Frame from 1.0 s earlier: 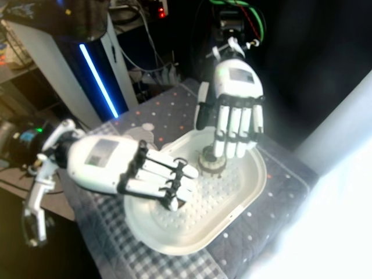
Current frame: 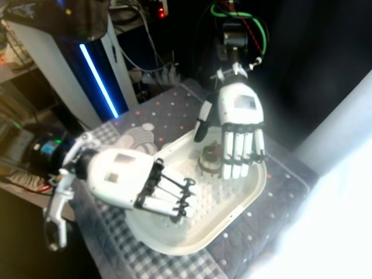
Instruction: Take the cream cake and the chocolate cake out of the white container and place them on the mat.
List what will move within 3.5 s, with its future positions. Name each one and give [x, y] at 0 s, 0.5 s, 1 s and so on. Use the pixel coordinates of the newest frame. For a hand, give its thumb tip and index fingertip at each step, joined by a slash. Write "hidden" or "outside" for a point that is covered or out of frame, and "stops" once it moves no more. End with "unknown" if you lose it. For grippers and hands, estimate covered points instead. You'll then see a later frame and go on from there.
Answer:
cream cake: [212, 159] [213, 158] [213, 157] [214, 155] [197, 134] [180, 113] [169, 102] [167, 105]
left robot hand: [158, 178]/[198, 191] [162, 177]/[191, 190] [165, 176]/[184, 190] [169, 174]/[178, 189] [151, 154]/[163, 163] [134, 133]/[148, 136] [122, 124]/[137, 123] [119, 128]/[134, 128]
right robot hand: [198, 140]/[227, 177] [201, 144]/[226, 174] [205, 148]/[225, 171] [208, 152]/[224, 169] [192, 129]/[205, 145] [177, 105]/[185, 122] [166, 93]/[173, 111] [164, 96]/[173, 115]

